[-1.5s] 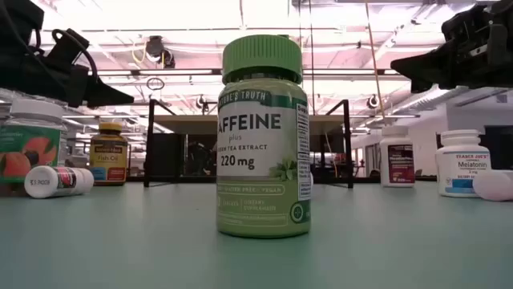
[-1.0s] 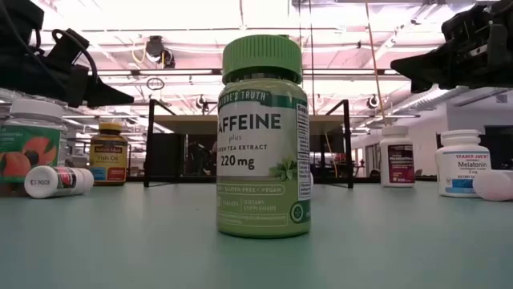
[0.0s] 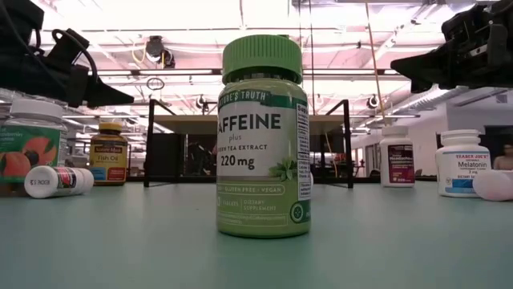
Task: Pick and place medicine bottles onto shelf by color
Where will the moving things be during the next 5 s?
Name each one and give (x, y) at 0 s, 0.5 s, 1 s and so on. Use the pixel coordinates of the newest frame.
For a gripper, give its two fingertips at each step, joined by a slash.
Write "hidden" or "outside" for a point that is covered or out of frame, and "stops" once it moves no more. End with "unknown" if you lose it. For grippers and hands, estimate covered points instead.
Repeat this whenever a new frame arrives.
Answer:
robot's left gripper: (134, 100)/(135, 100) (134, 100)/(135, 100) (134, 100)/(135, 100) (134, 99)/(135, 100) (134, 99)/(135, 98) (136, 70)/(137, 69) (135, 58)/(136, 56) (133, 54)/(134, 53) (136, 63)/(135, 61) (135, 57)/(135, 54) (130, 70)/(138, 66)
robot's right gripper: (392, 76)/(392, 76) (392, 76)/(392, 76) (392, 76)/(392, 76) (392, 63)/(392, 63) (391, 45)/(391, 45) (383, 59)/(383, 60) (388, 43)/(381, 52) (377, 62)/(373, 71) (376, 67)/(372, 79) (368, 22)/(364, 43) (369, 61)/(381, 72)

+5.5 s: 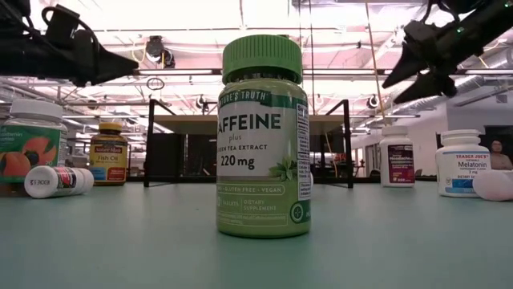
white bottle with maroon label: (397, 157) (397, 157) (397, 157) (397, 157) (396, 157) (395, 157) (399, 157) (399, 157) (398, 151) (380, 103) (332, 81)
robot's left gripper: (134, 71)/(140, 66) (135, 77)/(140, 75) (135, 77)/(140, 75) (135, 81)/(140, 79) (135, 81)/(140, 80) (135, 79)/(140, 77) (135, 75)/(140, 73) (135, 75)/(140, 74) (135, 79)/(140, 76) (137, 82)/(140, 76) (137, 73)/(140, 69)
robot's right gripper: (385, 86)/(396, 100) (376, 88)/(390, 92) (363, 83)/(376, 86) (381, 112)/(387, 113) (390, 121)/(398, 120) (393, 128)/(402, 129) (389, 114)/(398, 116) (387, 127)/(397, 128) (393, 131)/(400, 131) (372, 70)/(382, 72) (324, 64)/(334, 67)

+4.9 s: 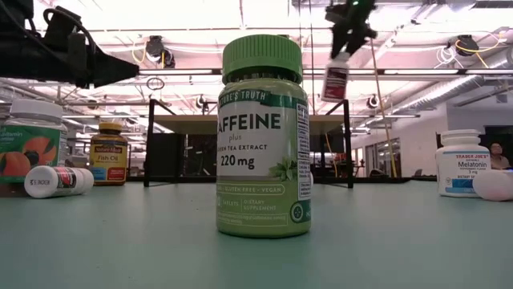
white bottle with maroon label: (336, 78) (317, 95) (310, 97) (303, 97) stops
robot's left gripper: (137, 74)/(140, 69) (137, 77)/(140, 73) (137, 77)/(140, 72) (137, 77)/(140, 73) (137, 79)/(140, 75) (137, 77)/(140, 72) (137, 79)/(140, 75) (137, 79)/(140, 75) (138, 83)/(140, 80) (150, 83)/(149, 83) (154, 67)/(160, 63)
robot's right gripper: (333, 59)/(342, 61) (312, 81)/(321, 83) (305, 78)/(314, 82) (300, 85)/(308, 89) (302, 86)/(310, 89) (301, 78)/(309, 81) (299, 75)/(305, 80) (300, 69)/(306, 74) (310, 47)/(317, 54) (339, 48)/(345, 54) (361, 63)/(367, 70)

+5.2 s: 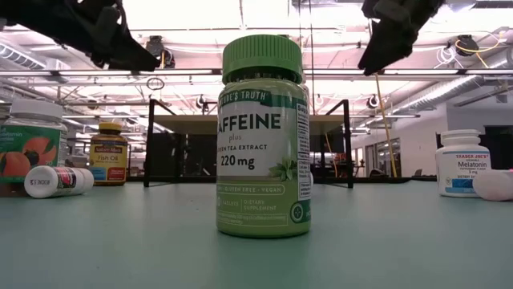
white and blue melatonin bottle: (463, 164) (463, 164) (463, 164) (463, 164) (463, 164) (463, 164) (463, 164) (455, 155) (441, 140) (428, 125) (363, 75)
robot's left gripper: (157, 70)/(162, 66) (185, 81)/(187, 80) (210, 78)/(209, 75) (213, 77)/(213, 75) (210, 87)/(210, 83) (210, 90)/(216, 85) (211, 88)/(217, 84) (211, 88)/(216, 85) (211, 89)/(216, 86) (210, 92)/(215, 90) (207, 101)/(211, 100)
robot's right gripper: (360, 67)/(366, 73) (342, 75)/(345, 87) (388, 62)/(386, 71) (443, 90)/(429, 101) (425, 78)/(409, 89) (453, 93)/(432, 103) (476, 98)/(449, 109) (482, 125)/(453, 132) (473, 139)/(449, 143) (451, 129)/(437, 133) (357, 28)/(352, 37)

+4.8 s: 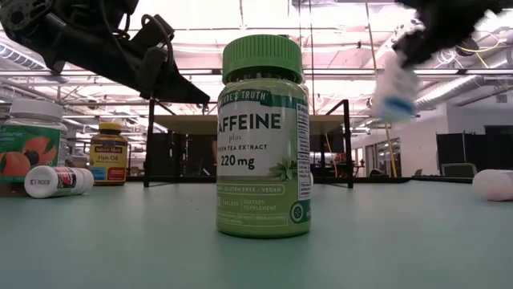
white and blue melatonin bottle: (395, 88) (314, 54) hidden hidden hidden hidden hidden hidden hidden hidden hidden
robot's left gripper: (207, 101)/(211, 100) (206, 105)/(210, 103) (203, 110)/(208, 108) (205, 107)/(210, 104) (205, 107)/(210, 104) (204, 109)/(209, 104) (204, 109)/(210, 104) (201, 114)/(207, 109) (199, 112)/(199, 109) (201, 95)/(199, 91) (202, 101)/(200, 99)
robot's right gripper: (398, 61)/(386, 71) (315, 37)/(314, 41) (300, 84)/(301, 85) (301, 90)/(302, 91) (299, 88)/(301, 90) (300, 93)/(303, 96) (303, 96)/(309, 97) (307, 86)/(313, 87) (326, 49)/(329, 57) (465, 46)/(475, 59) (449, 16)/(451, 37)

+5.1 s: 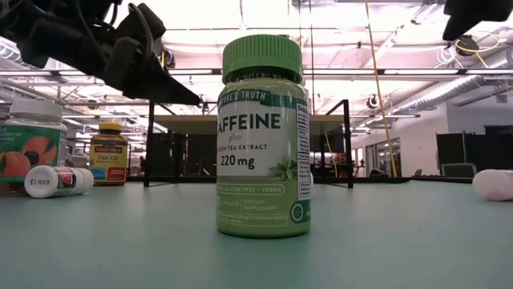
robot's right gripper: (449, 13)/(449, 35) (434, 3)/(422, 28) (319, 61)/(320, 77) (266, 88)/(270, 98) (258, 127)/(262, 133) (262, 150)/(264, 152) (264, 152)/(264, 152) (265, 154)/(265, 154) (263, 148)/(263, 149) (286, 79)/(290, 84) (307, 87)/(313, 91)

